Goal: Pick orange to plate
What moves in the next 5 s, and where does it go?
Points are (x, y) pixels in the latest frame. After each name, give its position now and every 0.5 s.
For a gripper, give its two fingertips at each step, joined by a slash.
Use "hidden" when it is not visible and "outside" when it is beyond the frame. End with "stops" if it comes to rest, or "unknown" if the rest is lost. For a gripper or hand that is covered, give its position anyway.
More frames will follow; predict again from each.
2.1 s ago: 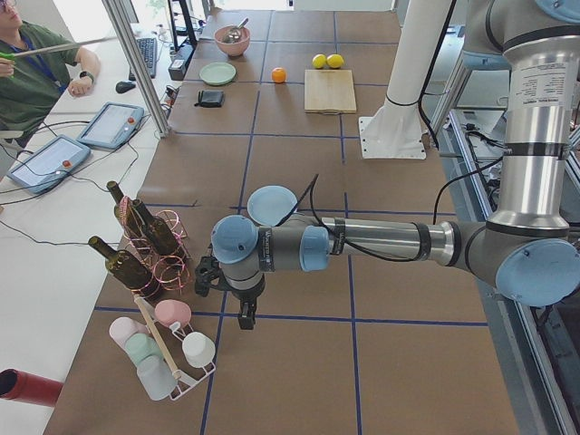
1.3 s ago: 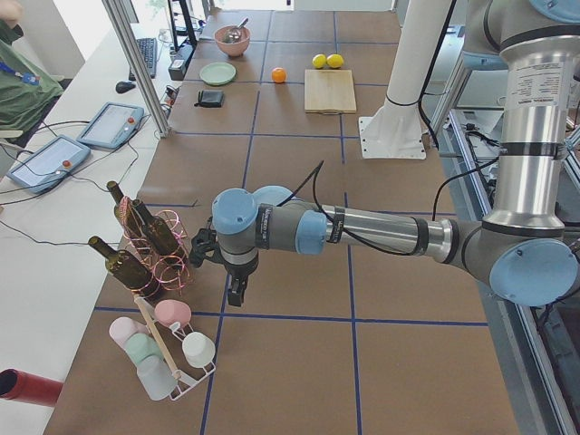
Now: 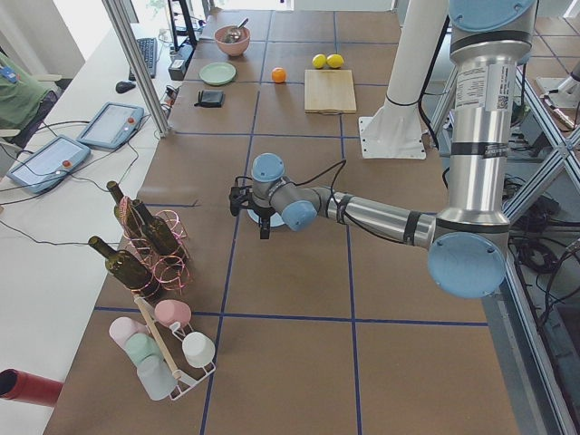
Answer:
light blue plate: (272, 206) (272, 206) (272, 206) (272, 206) (272, 206) (272, 206) (267, 201) (255, 192) (245, 169) (245, 142) (258, 138)
robot's left gripper: (264, 236)/(264, 214) (267, 237)/(267, 217) (269, 235)/(269, 218) (272, 232)/(272, 217) (273, 232)/(272, 220) (273, 232)/(272, 222) (272, 224)/(272, 223) (261, 216)/(261, 215) (245, 190)/(245, 189) (259, 143)/(259, 142) (278, 134)/(278, 134)

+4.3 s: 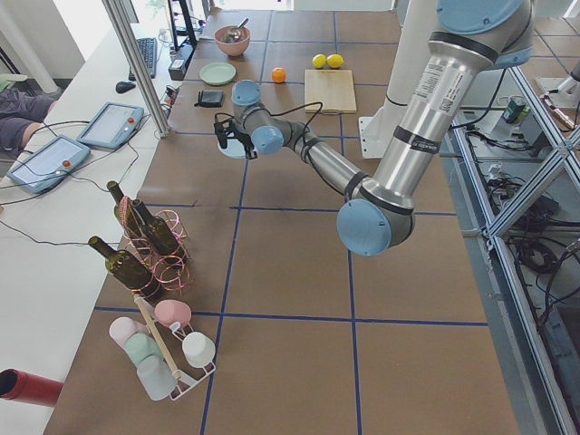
light blue plate: (240, 143) (253, 140) (266, 136) (279, 133) stops
robot's left gripper: (248, 158)/(248, 158) (274, 131)/(274, 130) (283, 141)/(283, 141) (285, 144)/(285, 143) (274, 153)/(268, 138) (262, 159)/(259, 141) (250, 161)/(250, 144) (237, 170)/(240, 152) stops
robot's right gripper: (279, 1)/outside (278, 0)/outside outside outside (278, 3)/outside (278, 18)/(277, 12) (275, 43)/(275, 35) (275, 61)/(274, 52) (277, 73)/(276, 63) (278, 78)/(277, 67) (280, 80)/(278, 70)

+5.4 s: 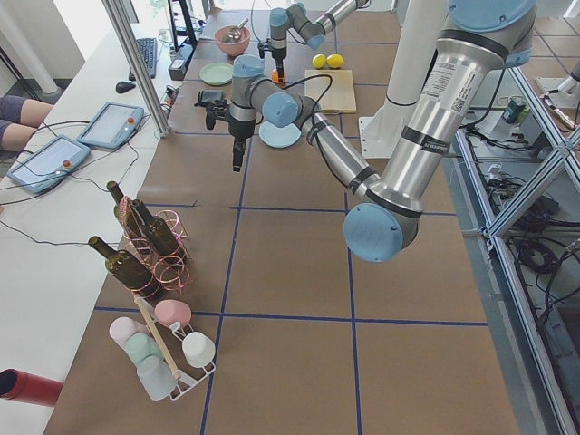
orange: (278, 75) (272, 82) (267, 89) (266, 100) (272, 116) (277, 128) stops
robot's left gripper: (236, 171)/(239, 153) (235, 171)/(239, 153) (229, 191)/(235, 173) (226, 222)/(236, 201) (224, 236)/(235, 213) (222, 242)/(234, 219) (218, 252)/(231, 228) (238, 301)/(249, 270) (250, 311)/(258, 279) stops
robot's right gripper: (280, 81)/(278, 71) (274, 81)/(272, 73) (267, 89)/(266, 81) (268, 115)/(267, 107) (278, 132)/(276, 123) (279, 133)/(276, 122) (265, 108)/(265, 97) (256, 64)/(255, 55) (260, 37)/(258, 29) (274, 15)/(270, 7) (285, 1)/outside

